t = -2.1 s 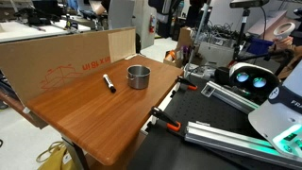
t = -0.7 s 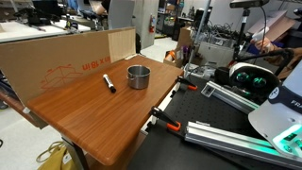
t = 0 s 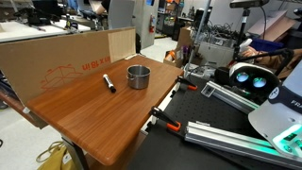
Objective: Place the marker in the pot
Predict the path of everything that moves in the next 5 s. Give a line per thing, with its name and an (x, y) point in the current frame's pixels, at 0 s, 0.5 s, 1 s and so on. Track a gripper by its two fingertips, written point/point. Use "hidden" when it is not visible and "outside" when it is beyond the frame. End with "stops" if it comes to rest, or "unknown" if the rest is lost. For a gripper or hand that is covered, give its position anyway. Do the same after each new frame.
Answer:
gripper: (149, 4)/outside (130, 4)/outside (116, 14)/(80, 5) (115, 34)/(85, 32) (120, 46)/(96, 48) (123, 58)/(101, 63) (121, 61)/(101, 67) (121, 68)/(102, 76) (120, 76)/(102, 85) (119, 79)/(107, 86) (115, 80)/(112, 82)

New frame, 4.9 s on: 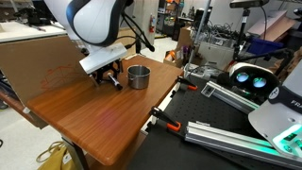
black and white marker: (115, 81) (111, 81) (96, 76) (98, 68) (111, 56) (125, 47) (136, 49) (139, 54) (143, 68) (141, 72) (140, 72)
gripper: (116, 80)/(112, 83) (110, 81)/(110, 82) (93, 80)/(92, 81) (88, 68)/(87, 69) (99, 56)/(98, 56) (122, 48)/(122, 48) (132, 46)/(131, 47) (134, 49)/(134, 49) (139, 62)/(138, 62) (143, 64)/(136, 65) (147, 61)/(130, 65)

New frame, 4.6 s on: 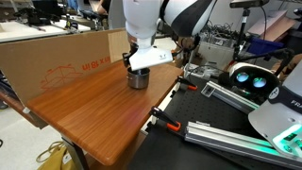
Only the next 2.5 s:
gripper: (144, 63)/(135, 65) (147, 60)/(129, 65) (140, 54)/(120, 57) (138, 46)/(114, 44) (145, 52)/(119, 48) (147, 52)/(120, 48)

